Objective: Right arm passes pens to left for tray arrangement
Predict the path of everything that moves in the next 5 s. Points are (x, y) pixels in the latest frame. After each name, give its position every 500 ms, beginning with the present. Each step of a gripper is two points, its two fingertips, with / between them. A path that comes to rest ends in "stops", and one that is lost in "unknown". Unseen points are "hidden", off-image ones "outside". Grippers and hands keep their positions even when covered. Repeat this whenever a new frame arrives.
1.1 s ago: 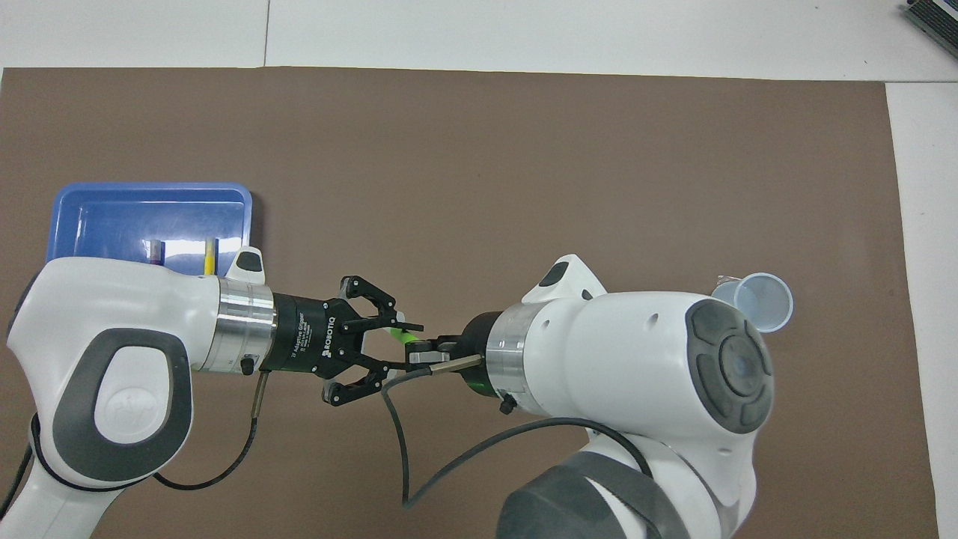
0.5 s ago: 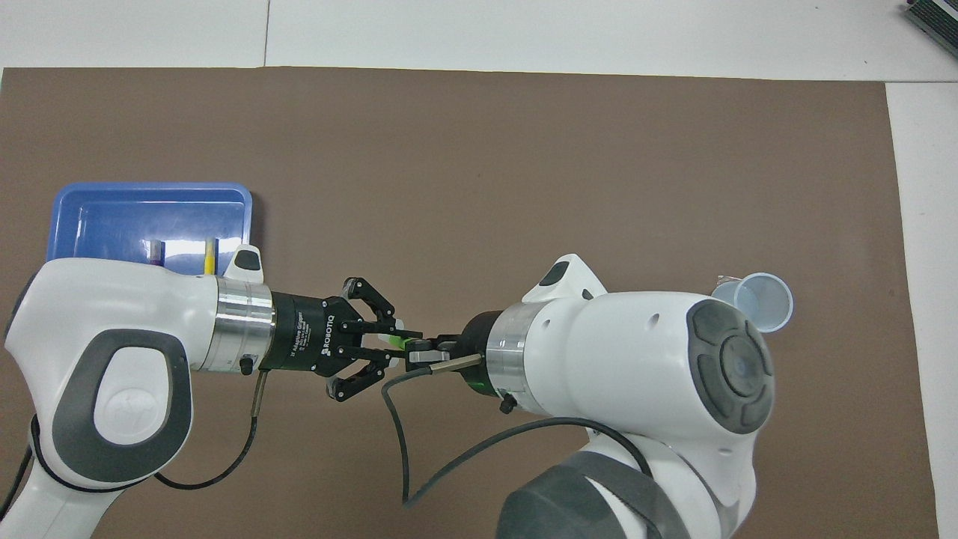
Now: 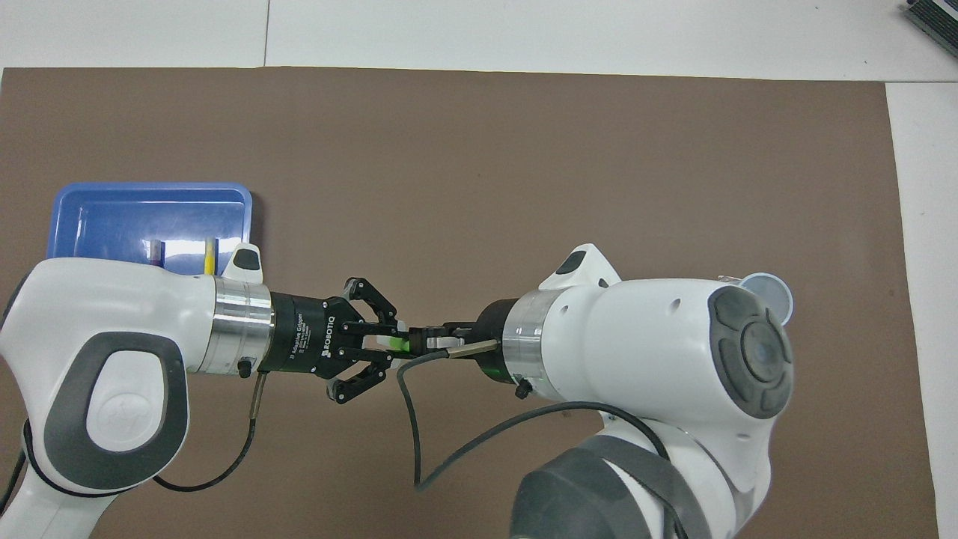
green pen: (401, 343) (374, 377) (256, 363) (137, 349) (45, 330) (67, 303) (93, 287) (107, 280) (112, 279) stops
robot's left gripper: (420, 337)/(417, 352) (380, 367)/(372, 379) (231, 381)/(219, 386) (83, 365)/(69, 364) (52, 334)/(39, 332) (72, 307)/(60, 306) (100, 288)/(89, 288) (114, 280)/(104, 281) (121, 279)/(92, 280) (115, 269)/(59, 270) (93, 242)/(29, 244)
robot's right gripper: (461, 336)/(418, 338) (571, 297)/(504, 308) (705, 283)/(634, 298) (791, 290)/(715, 303) (850, 258)/(769, 275) (893, 249)/(810, 265) (924, 254)/(843, 261) (928, 255)/(847, 261) (925, 257)/(844, 258) (934, 255)/(853, 259) (934, 255)/(853, 259)

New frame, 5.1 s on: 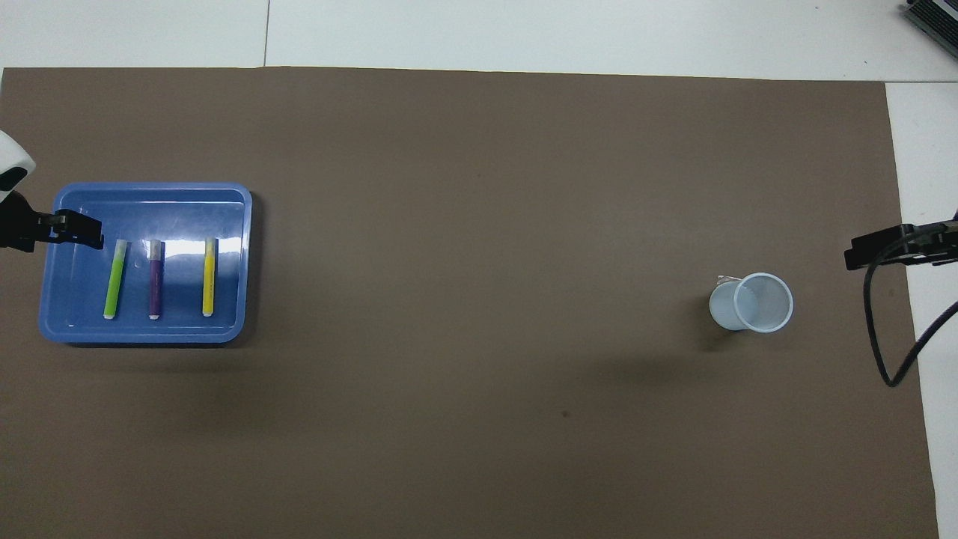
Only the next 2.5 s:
robot's left gripper: (95, 240)/(29, 244) (114, 218)/(36, 229) (107, 242)/(19, 254) (95, 276)/(8, 288) (113, 265)/(30, 277) (111, 264)/(28, 275)

